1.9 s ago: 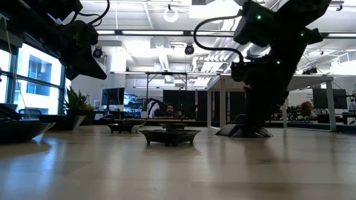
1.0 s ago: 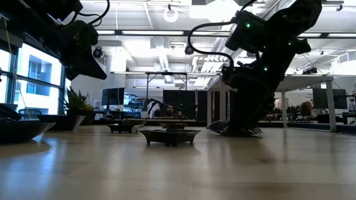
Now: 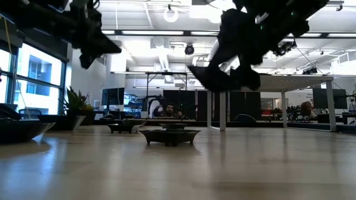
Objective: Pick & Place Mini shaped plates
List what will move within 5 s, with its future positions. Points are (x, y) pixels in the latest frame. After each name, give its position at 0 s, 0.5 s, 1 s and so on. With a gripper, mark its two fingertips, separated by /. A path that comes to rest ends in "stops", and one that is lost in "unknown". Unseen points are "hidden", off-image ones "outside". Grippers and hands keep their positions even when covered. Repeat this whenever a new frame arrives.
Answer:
black oval mini plate: (214, 79) (202, 37) (197, 13) (196, 4) (195, 2) (195, 2) (194, 1) (186, 1) (173, 0) (174, 16) (175, 24)
robot's left gripper: (121, 50)/(121, 50) (151, 27)/(152, 21) (166, 14)/(165, 5) (179, 3)/outside outside outside outside outside outside (164, 27)/(164, 27) (162, 32)/(162, 32)
robot's right gripper: (206, 69)/(214, 89) (195, 20)/(199, 50) outside/(191, 25) outside/(188, 14) outside/(188, 12) outside/(188, 11) outside/(190, 7) outside/(197, 16) outside/(201, 24) (205, 16)/(209, 30) (183, 13)/(192, 24)

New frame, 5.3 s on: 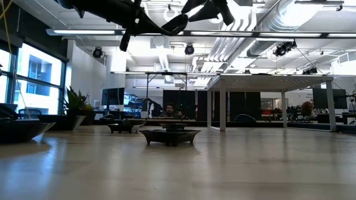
black oval mini plate: (175, 24) (175, 24) (175, 24) (175, 21) (194, 21) (238, 52) (257, 70) (256, 73) stops
robot's left gripper: (162, 32)/(162, 32) (162, 32)/(162, 32) (162, 31)/(162, 31) (163, 29)/(164, 28) (151, 23)/(154, 13) (143, 12)/(144, 5) (143, 9)/(144, 6) (143, 12)/(143, 10) (141, 28)/(141, 28) (141, 33)/(141, 33) (139, 40)/(139, 40)
robot's right gripper: (183, 13)/(189, 19) (186, 15)/(186, 15) (183, 14)/(189, 20) (187, 18)/(187, 19) (202, 19)/(203, 19) (250, 52)/(250, 52) (263, 72)/(263, 72) (257, 72)/(259, 74) (256, 48)/(256, 49) (267, 46)/(267, 46) outside/(354, 47)

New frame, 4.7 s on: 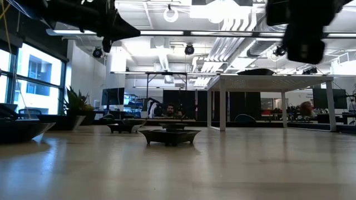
black angular mini plate: hidden hidden hidden hidden (335, 11) (248, 17) (248, 39) (248, 57) (252, 62) (256, 68) (259, 72)
robot's left gripper: (140, 34)/(140, 34) (139, 40)/(139, 40) stops
robot's right gripper: (287, 43)/(287, 45) outside outside outside outside (260, 25)/(260, 25) (247, 37)/(247, 38) (258, 55)/(258, 55) (263, 59)/(263, 59) (263, 68)/(264, 68) (259, 56)/(260, 57)

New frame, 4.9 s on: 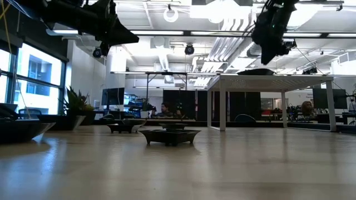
black scalloped mini plate: (20, 131) (20, 131) (20, 131) (20, 131) (20, 131) (20, 131) (35, 119) (71, 90) (114, 61) (165, 30) (176, 25)
robot's left gripper: (139, 40)/(139, 40) (133, 51)/(134, 51) (118, 58)/(118, 58) (69, 76)/(70, 72) (29, 107)/(30, 101) outside (2, 129)/(2, 126) (8, 112)/(8, 112) (120, 57)/(120, 57) (156, 38)/(156, 38) (168, 34)/(168, 34)
robot's right gripper: (262, 63)/(264, 64) (231, 26)/(231, 26) outside (203, 10)/(203, 10) outside outside outside outside outside (196, 2)/(199, 9) (196, 11)/(198, 17)

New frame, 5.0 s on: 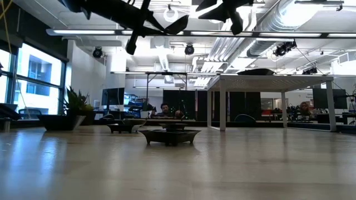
black scalloped mini plate: (176, 25) (174, 25) (174, 25) (174, 25) (174, 22) (177, 27) (184, 68) (192, 109) (195, 126) stops
small black footed dish: (174, 127) (174, 127) (174, 127) (174, 127) (174, 127) (173, 127) (169, 127) (165, 128) stops
robot's left gripper: (168, 34)/(168, 34) (165, 34)/(165, 34) (165, 33)/(165, 33) (165, 33)/(165, 33) (167, 33)/(169, 30) (162, 31)/(166, 21) (151, 14)/(152, 11) (150, 29)/(150, 29) (157, 85)/(157, 85) (173, 108)/(178, 104) (175, 124)/(181, 120)
robot's right gripper: (196, 11)/(198, 17) (192, 14)/(195, 19) (188, 13)/(190, 18) (185, 19)/(186, 21) (186, 21)/(186, 21) (196, 20)/(196, 20) (240, 32)/(241, 32) (245, 28)/(245, 28) (245, 24)/(245, 24) stops

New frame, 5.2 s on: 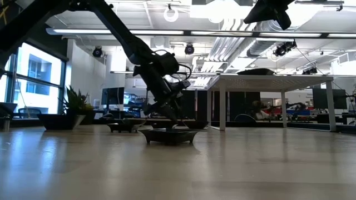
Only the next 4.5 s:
black scalloped mini plate: (195, 126) (195, 126) (195, 126) (190, 124) (190, 125) (191, 126) (191, 126) (190, 125) (184, 115) (188, 74)
robot's left gripper: (176, 123)/(182, 119) (177, 123)/(182, 119) (176, 124)/(182, 120) (171, 126)/(176, 124) (169, 122)/(170, 121) (171, 122)/(173, 121) (171, 123)/(178, 118) (174, 124)/(176, 123) (169, 114)/(169, 114) (168, 73)/(168, 73)
robot's right gripper: (244, 22)/(244, 23) (244, 22)/(244, 22) (243, 20)/(243, 21) (243, 20)/(243, 21) (243, 20)/(243, 21) (243, 21)/(243, 21) (243, 21)/(243, 21) (243, 21)/(243, 21) (243, 21)/(243, 21) (237, 17)/(238, 18)

